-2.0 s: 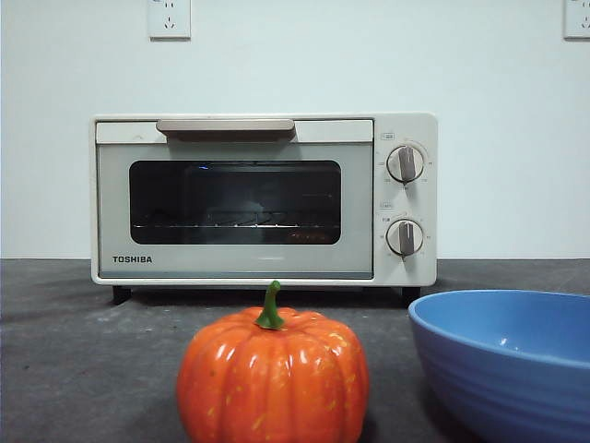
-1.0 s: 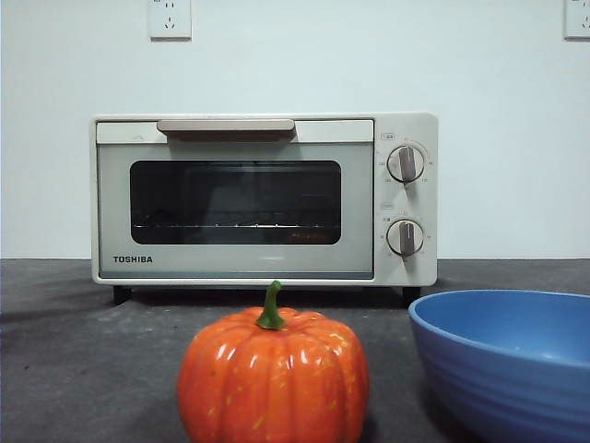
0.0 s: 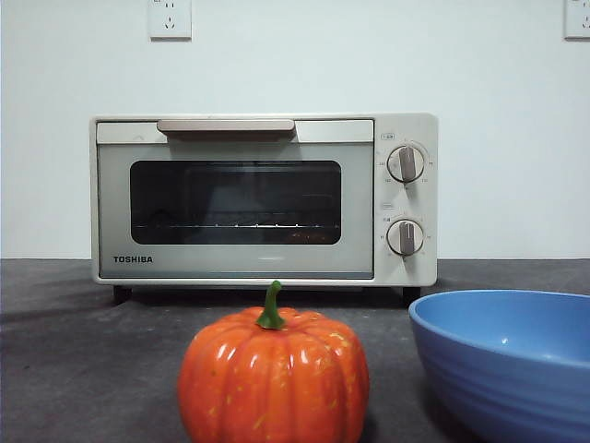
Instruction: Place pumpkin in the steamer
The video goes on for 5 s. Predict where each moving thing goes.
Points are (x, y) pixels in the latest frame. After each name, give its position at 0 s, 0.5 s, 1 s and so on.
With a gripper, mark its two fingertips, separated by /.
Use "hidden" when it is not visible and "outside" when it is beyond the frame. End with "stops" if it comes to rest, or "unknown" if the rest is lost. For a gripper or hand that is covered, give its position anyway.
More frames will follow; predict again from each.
orange toy pumpkin: (273, 377) (273, 377) (273, 377) (273, 377) (273, 377) (273, 377) (273, 377) (273, 371) (276, 346) (375, 192) (505, 187)
right gripper: outside outside outside outside (336, 0)/(411, 48) (250, 96)/(353, 160) (188, 277)/(313, 281) (189, 377)/(321, 334) (204, 373)/(332, 323) (324, 219)/(420, 196) (486, 216)/(538, 198)

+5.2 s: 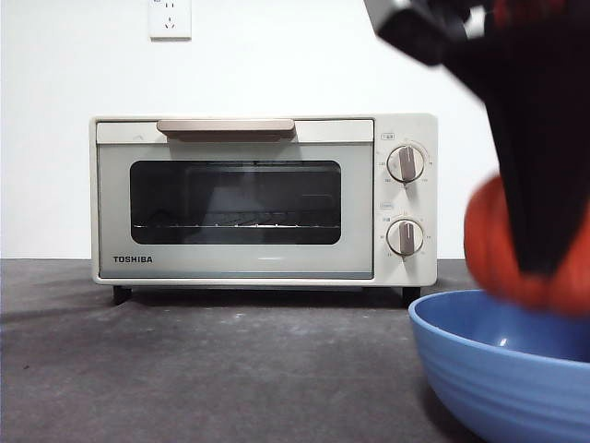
orange toy pumpkin: (544, 242) (536, 329) (536, 345) (540, 349) stops
toaster oven door with window and handle: (235, 198) (235, 198) (235, 198) (235, 198) (235, 198) (235, 198) (235, 198) (233, 199) (229, 201) (220, 219) (213, 246)
left gripper: outside outside outside outside (171, 54)/(177, 46) (203, 102)/(210, 97) (211, 121)/(219, 117) (213, 124)/(221, 119) (208, 134)/(216, 128) (184, 186)/(192, 179) (161, 253)/(169, 244)
right gripper: (537, 274)/(576, 247) (517, 371)/(562, 326) (517, 218)/(558, 197) (525, 4)/(558, 17) outside outside outside outside outside outside outside

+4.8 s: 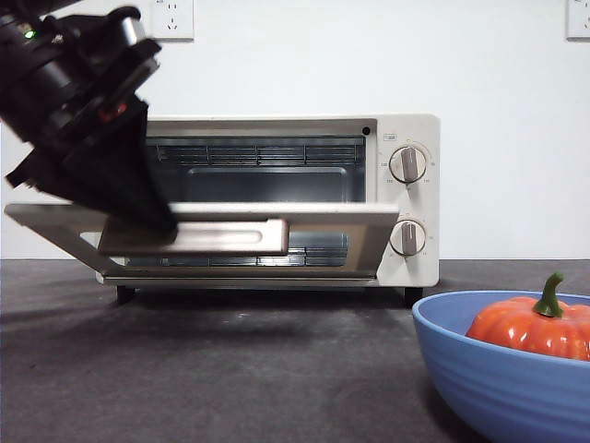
orange toy pumpkin: (540, 349) (540, 349) (540, 349) (540, 349) (540, 349) (540, 349) (540, 349) (539, 348) (544, 347) (554, 351) (558, 353)
toaster oven door with window and handle: (214, 239) (211, 254) (207, 280) (205, 301) stops
left gripper: (168, 241)/(176, 233) (152, 268)/(161, 259) (139, 300)/(149, 292) (123, 282)/(132, 274) (70, 163)/(81, 154) (11, 20)/(22, 12) outside outside outside outside outside
right gripper: outside outside outside outside outside outside (386, 166)/(540, 248) (361, 301)/(526, 325) (325, 326)/(493, 335) (346, 347)/(510, 343) (379, 379)/(509, 356)

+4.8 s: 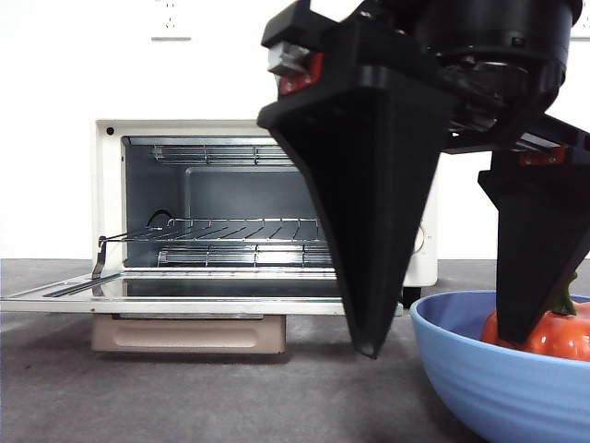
orange toy pumpkin: (558, 353) (558, 352) (554, 347) (431, 251) (316, 165) (287, 191) (298, 195) stops
blue ribbed bowl: (516, 366) (516, 366) (515, 360) (411, 262) (313, 175) (281, 200) (293, 205) stops
right gripper: (367, 355)/(512, 343) (401, 419)/(503, 377) (462, 396)/(484, 380) (368, 278)/(385, 269) (279, 172)/(291, 169) (250, 202)/(259, 199) (265, 202)/(273, 198) (270, 106)/(304, 108) (274, 49)/(322, 54) outside outside

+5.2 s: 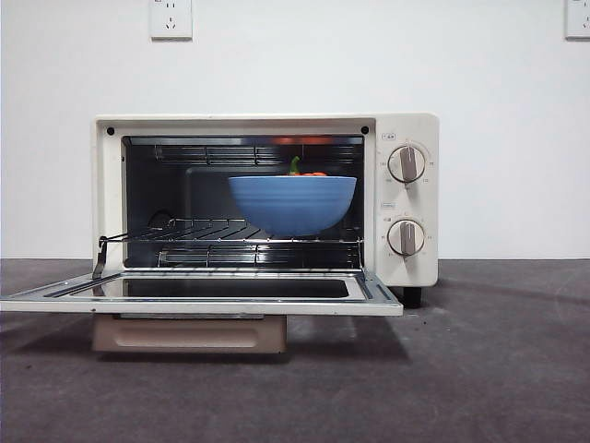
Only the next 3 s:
orange toy pumpkin: (297, 194) (297, 194) (298, 185) (298, 180) hidden hidden hidden
blue ribbed bowl: (292, 205) (292, 205) (294, 194) (295, 190) (295, 195) stops
toaster oven door with window and handle: (205, 301) (205, 300) (209, 261) (224, 206) (233, 201) stops
left gripper: outside outside (32, 293)/(41, 285) (77, 215)/(82, 210) outside outside outside

